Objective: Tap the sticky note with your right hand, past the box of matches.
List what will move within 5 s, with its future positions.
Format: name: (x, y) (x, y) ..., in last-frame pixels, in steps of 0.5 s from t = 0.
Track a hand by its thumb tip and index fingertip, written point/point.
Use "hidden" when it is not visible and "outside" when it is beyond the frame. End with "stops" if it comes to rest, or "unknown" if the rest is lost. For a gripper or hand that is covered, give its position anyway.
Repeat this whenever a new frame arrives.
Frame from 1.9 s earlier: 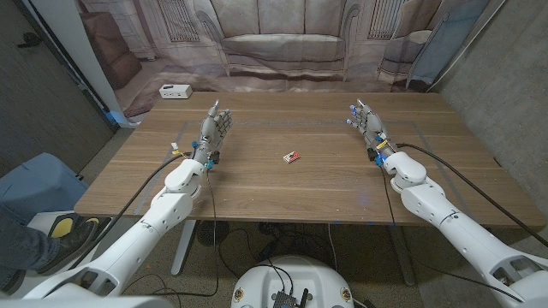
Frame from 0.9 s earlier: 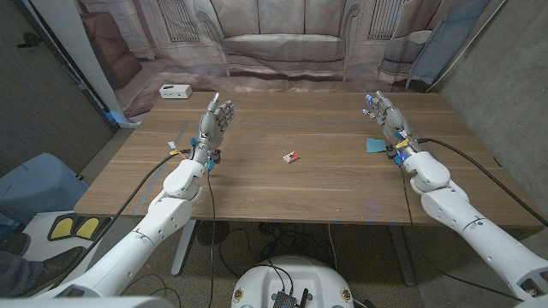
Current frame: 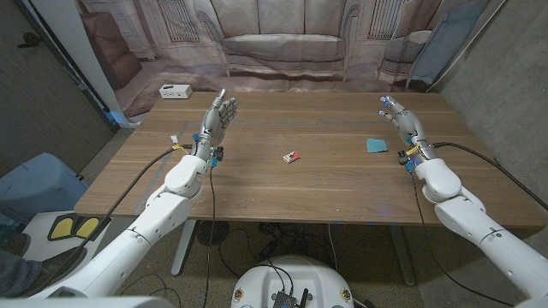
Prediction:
left robot hand: (223, 90)/(235, 98) (227, 87)/(237, 96) (230, 86)/(240, 93) (233, 84)/(242, 92) (235, 84)/(244, 92) stops
right robot hand: (388, 97)/(381, 98) (386, 103)/(386, 102) (382, 108)/(389, 105) (379, 113)/(390, 107) (376, 118)/(390, 108) (373, 123)/(387, 112) (370, 128)/(384, 117) (369, 133)/(382, 122) (369, 137)/(380, 125) (368, 140)/(376, 129) (366, 142)/(373, 132)

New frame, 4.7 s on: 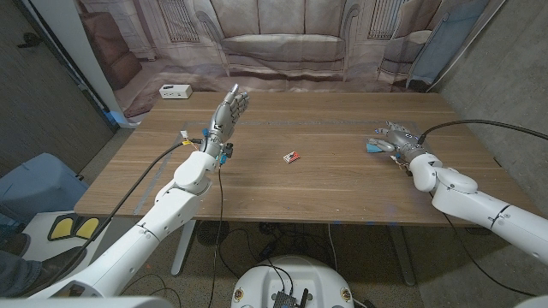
right robot hand: (367, 141)/(375, 131) (366, 143)/(372, 133) (364, 145)/(369, 137) stops

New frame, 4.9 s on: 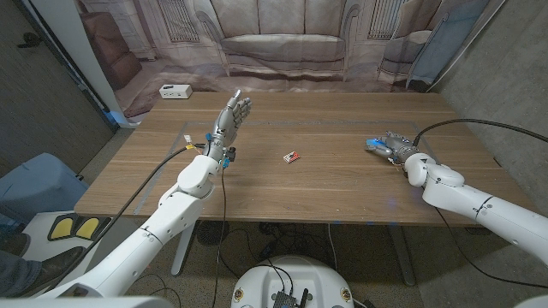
right robot hand: (366, 147)/(368, 141) (367, 147)/(371, 141) (369, 147)/(375, 141) (371, 146)/(380, 140) (373, 146)/(383, 140) (375, 145)/(386, 138) (377, 140)/(388, 129) (373, 135)/(386, 121) (368, 127)/(384, 114) (367, 119)/(382, 107) (366, 111)/(379, 101)

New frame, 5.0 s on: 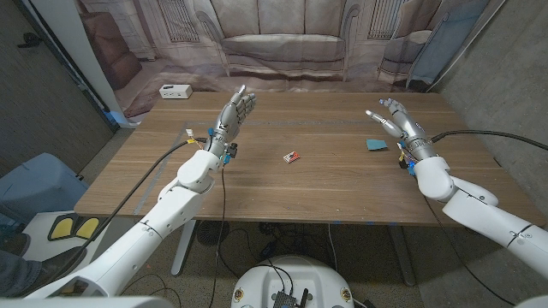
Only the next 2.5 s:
left robot hand: (244, 86)/(253, 93) (242, 85)/(253, 92) (239, 85)/(250, 92) (237, 88)/(249, 96) (235, 92)/(248, 101) (234, 96)/(247, 104)
right robot hand: (366, 111)/(379, 101) (367, 107)/(375, 99) (370, 102)/(370, 99) (374, 102)/(366, 104) (374, 102)/(360, 108) (370, 104)/(355, 110)

